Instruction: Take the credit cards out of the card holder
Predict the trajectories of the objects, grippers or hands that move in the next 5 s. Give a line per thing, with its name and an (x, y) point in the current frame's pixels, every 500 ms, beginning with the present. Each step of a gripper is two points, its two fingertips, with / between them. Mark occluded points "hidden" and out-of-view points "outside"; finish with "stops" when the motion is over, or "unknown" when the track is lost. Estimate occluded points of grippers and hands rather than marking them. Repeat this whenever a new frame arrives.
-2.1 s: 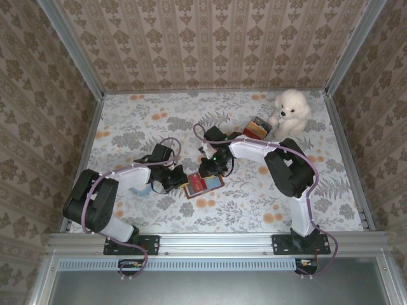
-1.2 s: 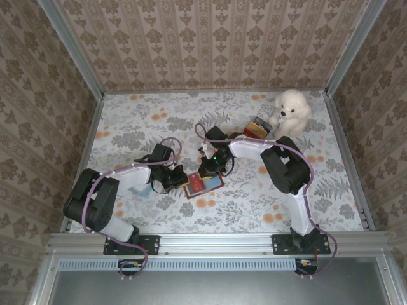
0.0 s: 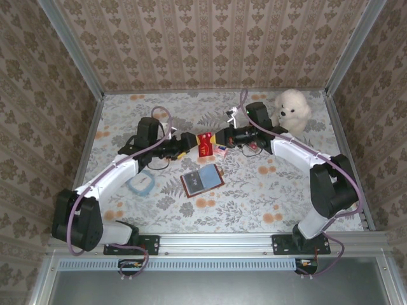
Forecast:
red credit card: (205, 145) (201, 139) (201, 137) (214, 131) (226, 128) (237, 132) (248, 135) (251, 136) stops
robot's left gripper: (189, 150)/(199, 143) (197, 140)/(200, 137) (199, 135)/(199, 135) (189, 144)/(196, 138) (166, 161)/(182, 151) (162, 163)/(179, 153) (162, 163)/(179, 153) (162, 164)/(179, 153) (163, 164)/(180, 154) (165, 169)/(179, 160) (178, 180)/(189, 173)
robot's right gripper: (211, 142)/(211, 142) (207, 136)/(207, 136) (203, 134)/(203, 136) (207, 134)/(207, 134) (237, 127)/(237, 127) (250, 128)/(250, 128) (249, 131)/(250, 130) (250, 132)/(251, 131) (249, 134)/(252, 129) (240, 122)/(250, 118) (215, 154)/(228, 155)

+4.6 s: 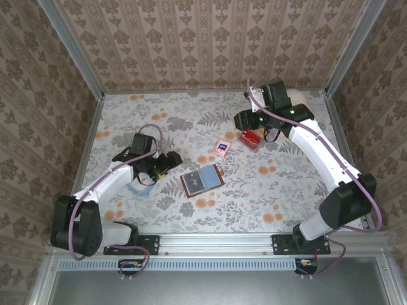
robot's left gripper: (167, 172)/(180, 163) (181, 180)/(191, 174) (185, 182)/(192, 177) (184, 181)/(192, 176) (184, 180)/(191, 176) (185, 180)/(191, 176) (185, 181)/(191, 176) (186, 179)/(191, 175) stops
robot's right gripper: (237, 121)/(248, 118) (210, 161)/(223, 162) (202, 172)/(213, 173) (204, 175)/(215, 176) (204, 176)/(215, 176) (205, 176)/(214, 176) (204, 177)/(213, 177) stops

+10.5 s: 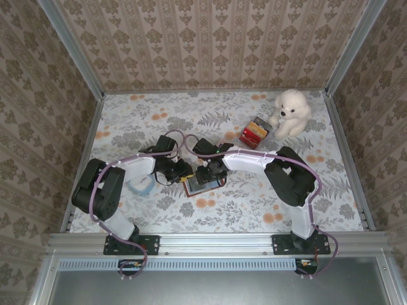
brown card holder: (203, 180) (202, 180) (193, 183) stops
robot's left gripper: (188, 178)/(192, 175) (191, 174)/(191, 173) (185, 173)/(188, 172) (197, 173)/(207, 168) (185, 174)/(193, 169) (185, 175)/(189, 172) (188, 178)/(191, 176) (188, 178)/(191, 176) (193, 179)/(194, 178) (192, 178)/(193, 177) (189, 177)/(190, 176)
robot's right gripper: (203, 181)/(213, 178) (204, 179)/(215, 177) (214, 164)/(228, 166) (220, 161)/(234, 165) (208, 168)/(216, 169) (202, 177)/(206, 177) stops

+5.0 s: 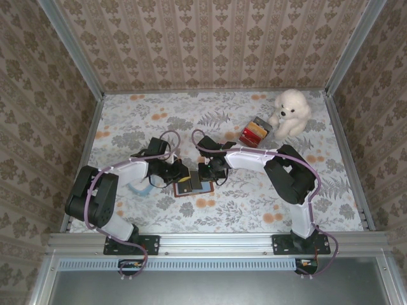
black credit card: (196, 180) (197, 180) (198, 180) (197, 180) (196, 180) (188, 177) (180, 174) (184, 152) (186, 142) (198, 136) (236, 120)
robot's left gripper: (189, 177)/(190, 176) (190, 177)/(191, 177) (190, 178)/(191, 177) (189, 178)/(190, 178) (188, 178)/(188, 178) (184, 178)/(184, 178) (173, 171)/(173, 171) (177, 151)/(177, 151) (177, 141)/(177, 141) (171, 143)/(177, 135) (156, 151)/(169, 139)
robot's right gripper: (203, 180)/(206, 180) (200, 177)/(203, 177) (200, 180)/(202, 180) (200, 180)/(203, 180) (201, 180)/(203, 180) (201, 180)/(203, 180) (193, 172)/(201, 173) (190, 141)/(199, 147) (187, 137)/(189, 140) (196, 137)/(197, 137) (239, 119)/(240, 119)

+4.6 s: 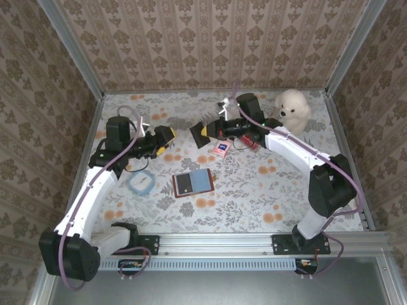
black credit card: (200, 135) (245, 116) (258, 115) (261, 121) (261, 123) (261, 123) (261, 123) stops
robot's left gripper: (168, 145)/(176, 135) (154, 151)/(168, 139) (153, 152)/(167, 140) (156, 154)/(168, 142) (156, 156)/(169, 144) (157, 157)/(169, 145) (157, 157)/(169, 145) (157, 158)/(169, 145) (157, 158)/(169, 145) (157, 158)/(169, 145) (156, 162)/(169, 149)
robot's right gripper: (203, 133)/(203, 133) (248, 116)/(248, 116) (259, 114)/(260, 113) (260, 119)/(261, 119) (261, 121)/(263, 118) (260, 121)/(262, 118) (259, 122)/(260, 121) (262, 124)/(262, 123) (265, 121)/(265, 121) (262, 123)/(266, 120) (257, 115)/(266, 111)

